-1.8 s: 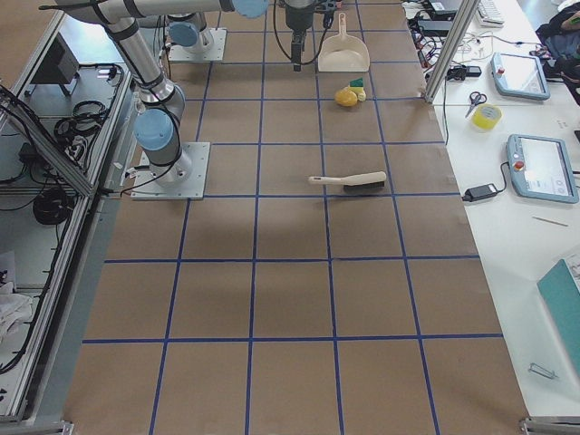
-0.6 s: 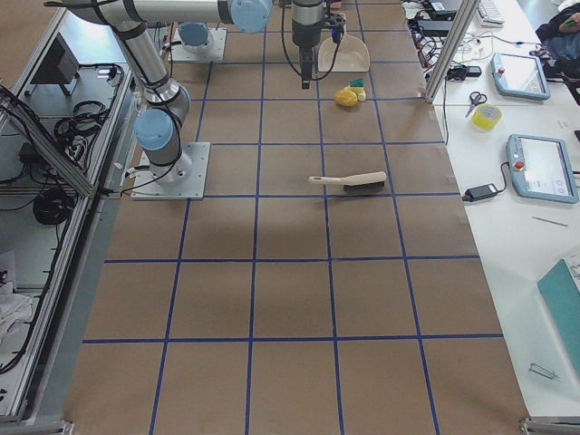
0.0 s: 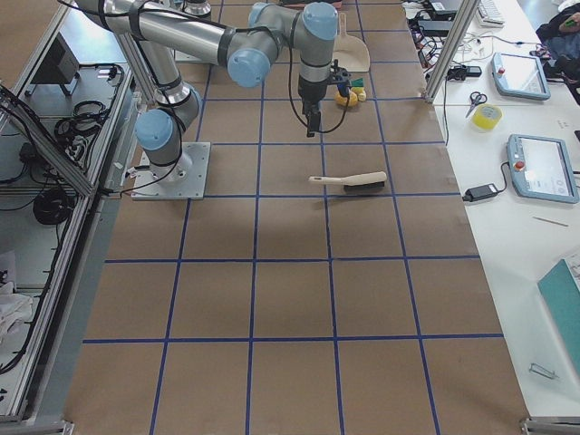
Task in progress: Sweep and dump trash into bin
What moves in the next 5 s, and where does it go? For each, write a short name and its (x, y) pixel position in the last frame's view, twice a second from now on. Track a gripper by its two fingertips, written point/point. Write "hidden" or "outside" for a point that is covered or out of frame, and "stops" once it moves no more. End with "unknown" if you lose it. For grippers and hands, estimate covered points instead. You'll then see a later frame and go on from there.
cream hand brush with black bristles: (354, 181) (354, 181) (354, 181) (354, 181) (354, 181) (354, 181) (354, 181) (354, 181) (357, 174) (360, 166) (362, 156)
robot's left gripper: outside outside (353, 2)/(336, 5) (357, 16)/(339, 16) (353, 23)/(335, 22) (348, 27)/(330, 26) (348, 27)/(333, 27) (347, 28)/(333, 28) (347, 29)/(336, 28) stops
robot's right gripper: (306, 115)/(310, 136) (312, 145)/(319, 166) (316, 157)/(323, 179) (318, 166)/(324, 188) (319, 170)/(324, 191) (318, 174)/(323, 194) (319, 176)/(322, 193) (320, 176)/(322, 192) (321, 180)/(323, 189) (324, 178)/(325, 184) (329, 155)/(330, 161)

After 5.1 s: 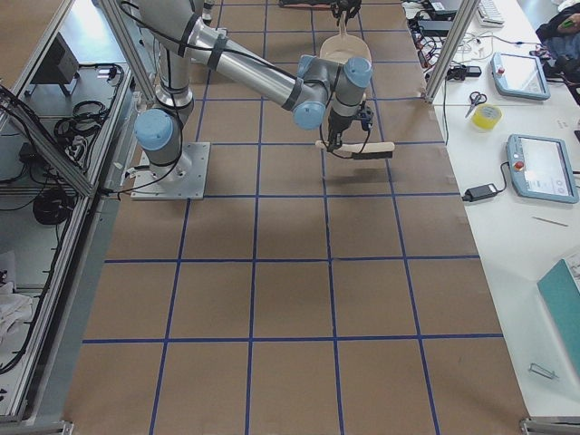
cream hand brush with black bristles: (362, 149) (354, 132) (346, 115) (345, 106) (346, 98) (348, 88) (349, 78) (348, 67) (346, 57) (341, 56) (336, 61)
orange-yellow lumpy toy food: hidden hidden (345, 97) (345, 96) (344, 92) (342, 83) (339, 74) (339, 64) (340, 53) stops
green and yellow sponge: hidden hidden (357, 84) (357, 84) (358, 82) (359, 75) (360, 69) hidden hidden hidden (362, 52)
pale yellow bread piece: hidden hidden (360, 93) (360, 93) (360, 93) hidden hidden hidden hidden hidden (354, 56)
robot's right gripper: (329, 147)/(330, 153) (324, 122)/(324, 127) (315, 105)/(314, 110) (313, 97)/(313, 102) (319, 95)/(318, 99) (322, 86)/(322, 90) (322, 73)/(321, 77) (320, 63)/(319, 67) (319, 51)/(318, 55) (315, 45)/(314, 50) (307, 52)/(306, 56)

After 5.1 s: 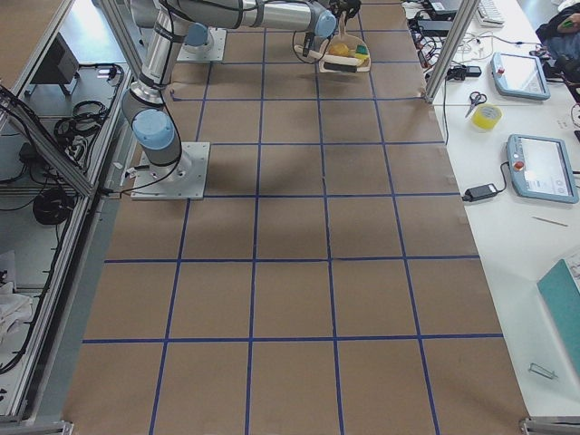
cream hand brush with black bristles: (334, 62) (341, 78) (348, 94) (351, 122) (353, 148) (353, 164) (354, 172) (355, 177) (353, 179) stops
beige dustpan: (345, 52) (347, 50) (348, 47) (347, 25) (345, 5) hidden hidden hidden hidden hidden hidden
orange-yellow lumpy toy food: (339, 50) (341, 50) (342, 48) (340, 23) (337, 1) hidden hidden hidden hidden hidden hidden
green and yellow sponge: (362, 52) (363, 49) (363, 46) (361, 21) (359, 0) hidden hidden hidden hidden hidden hidden
pale yellow bread piece: (354, 56) (357, 57) (359, 56) (358, 31) (357, 8) hidden hidden hidden hidden hidden hidden
robot's left gripper: (344, 27)/(338, 27) (345, 26)/(338, 26) (345, 24)/(339, 24) (343, 7)/(336, 8) outside outside outside outside outside stops
robot's right gripper: (306, 53)/(305, 57) (313, 62)/(312, 66) (315, 85)/(314, 89) (318, 119)/(318, 124) (318, 143)/(318, 148) (317, 163)/(317, 169) (321, 170)/(321, 175) (320, 173)/(320, 178) (318, 179)/(318, 185) stops

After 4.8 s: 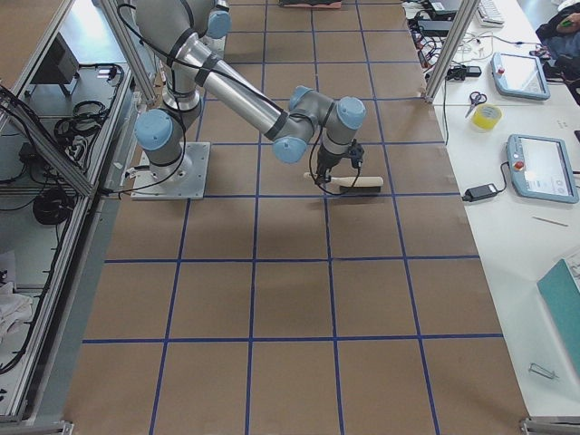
robot's left gripper: outside outside outside outside outside outside outside outside outside outside (350, 6)/(343, 6)
robot's right gripper: (317, 178)/(317, 184) (318, 176)/(318, 182) (318, 177)/(318, 183) (321, 167)/(322, 187) (325, 139)/(327, 160) (322, 93)/(325, 112) (319, 80)/(323, 98) (311, 67)/(314, 87) (304, 70)/(307, 89) (301, 74)/(304, 92) (301, 74)/(304, 92)

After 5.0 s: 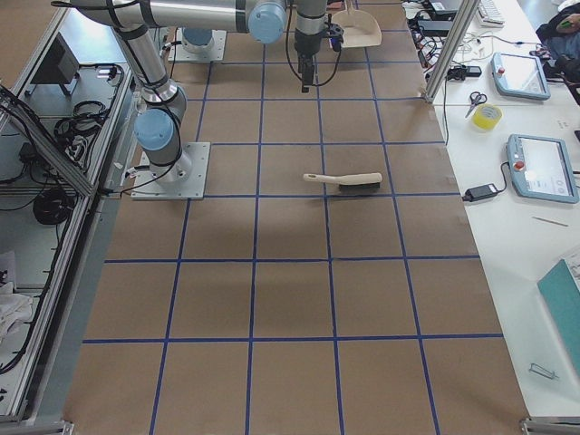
beige dustpan: (355, 27) (354, 35) (353, 44) (351, 50) stops
robot's left gripper: (350, 5)/(343, 5) (351, 18)/(345, 18) (353, 22)/(346, 22) (352, 24)/(346, 24) (352, 25)/(345, 24) (354, 16)/(345, 16) outside outside outside outside outside

